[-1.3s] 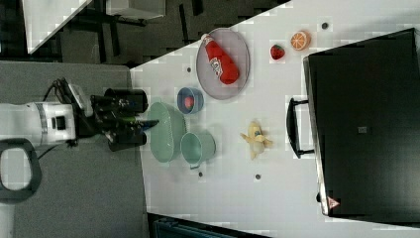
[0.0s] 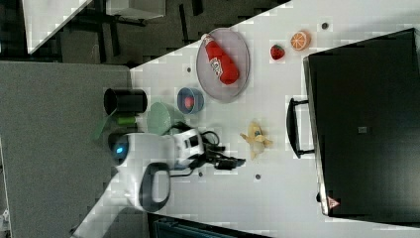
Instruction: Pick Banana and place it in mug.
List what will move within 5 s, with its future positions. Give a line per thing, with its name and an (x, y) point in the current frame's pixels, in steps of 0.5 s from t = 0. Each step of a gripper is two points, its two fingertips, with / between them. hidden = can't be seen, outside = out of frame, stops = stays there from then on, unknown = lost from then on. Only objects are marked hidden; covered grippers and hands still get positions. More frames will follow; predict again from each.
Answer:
yellow peeled toy banana: (256, 139) (257, 140) (258, 140) (256, 140) (231, 136) (186, 137) (158, 149) (157, 161) (174, 155) (187, 150) (194, 148)
robot gripper: (245, 160)/(226, 149) (252, 155)/(237, 147) (258, 150)/(249, 144) (261, 145)/(256, 141) (237, 143)/(232, 139) (194, 144)/(189, 140) (164, 156)/(160, 152) (161, 168)/(157, 163) (177, 161)/(173, 156) (187, 156)/(181, 150) (187, 154)/(175, 144)

